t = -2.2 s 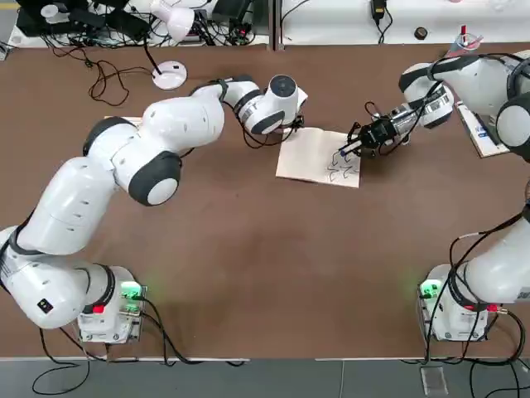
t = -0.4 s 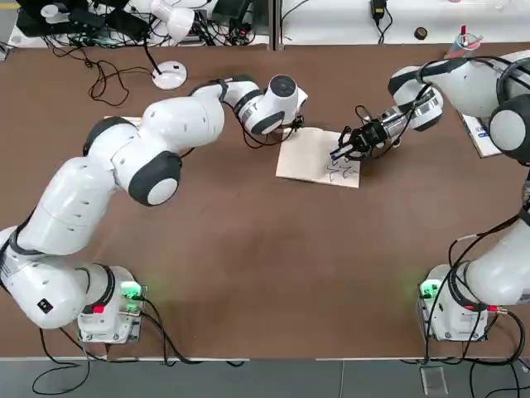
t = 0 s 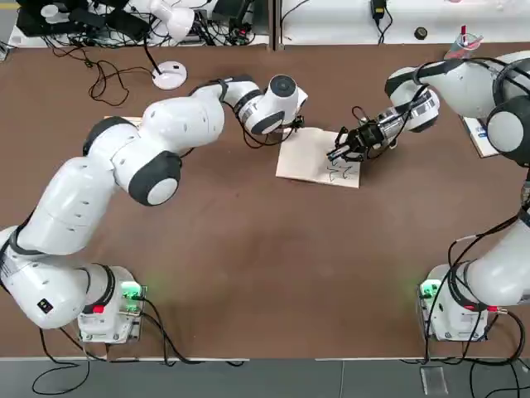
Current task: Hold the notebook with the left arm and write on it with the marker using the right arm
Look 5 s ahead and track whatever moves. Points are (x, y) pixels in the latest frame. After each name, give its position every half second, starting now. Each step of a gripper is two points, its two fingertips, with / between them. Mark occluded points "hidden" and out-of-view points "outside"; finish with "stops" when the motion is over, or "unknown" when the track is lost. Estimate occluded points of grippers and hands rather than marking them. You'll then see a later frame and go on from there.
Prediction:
blue and white marker: (330, 156) (326, 157) (325, 157) (322, 157) (322, 157) (337, 151) (362, 143) (387, 134) (411, 129) (426, 127) (430, 128)
left gripper: (282, 130)/(296, 130) (282, 130)/(296, 130) (282, 130)/(296, 130) (282, 130)/(296, 130) (282, 130)/(296, 130) (282, 130)/(296, 130) (282, 130)/(296, 130) (282, 130)/(296, 130) (282, 127)/(298, 127) (277, 117)/(295, 118) (264, 102)/(285, 103)
right gripper: (327, 154)/(331, 160) (323, 155)/(327, 161) (321, 155)/(325, 161) (319, 156)/(323, 161) (319, 155)/(323, 161) (334, 150)/(338, 155) (359, 142)/(364, 147) (384, 135)/(389, 138) (408, 130)/(414, 133) (424, 129)/(430, 131) (428, 130)/(433, 132)

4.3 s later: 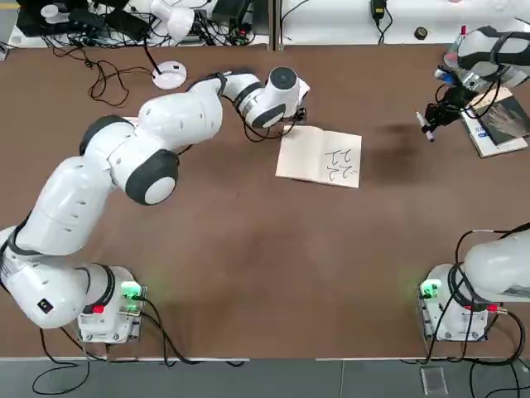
blue and white marker: (425, 127) (429, 128) (433, 129) (435, 130) (435, 131) (433, 134) stops
left gripper: (282, 124)/(299, 124) (269, 108)/(289, 109) (257, 92)/(279, 94) (242, 78)/(268, 81) (218, 70)/(248, 73) (182, 57)/(214, 59) (142, 41)/(176, 43) (108, 37)/(145, 40) (101, 36)/(137, 39) (96, 35)/(132, 38) (88, 35)/(125, 37)
right gripper: (422, 129)/(428, 131) (426, 130)/(432, 132) (430, 131)/(435, 133) (433, 132)/(438, 134) (432, 133)/(437, 135) (431, 131)/(440, 133) (431, 129)/(444, 130) (418, 110)/(433, 112) (402, 95)/(422, 95) (421, 64)/(445, 63) (444, 37)/(473, 35)

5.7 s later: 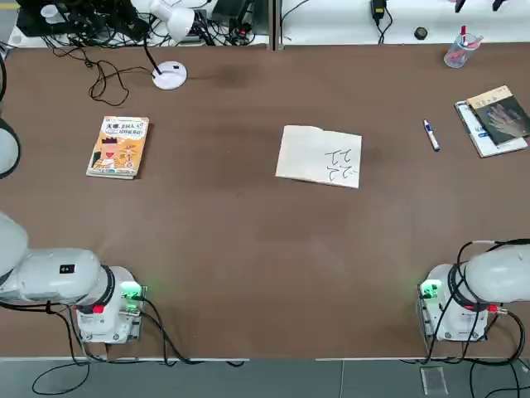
left gripper: (81, 34)/(118, 36) (81, 34)/(118, 36) (81, 34)/(118, 36) (80, 35)/(117, 37) (74, 38)/(111, 41) (66, 42)/(103, 46) (59, 46)/(96, 50) (56, 48)/(93, 52) (55, 49)/(92, 53) stops
right gripper: (457, 12)/(495, 11) (465, 3)/(508, 3) (465, 4)/(508, 5) (469, 3)/(512, 4) (468, 4)/(512, 5) (467, 6)/(510, 6) stops

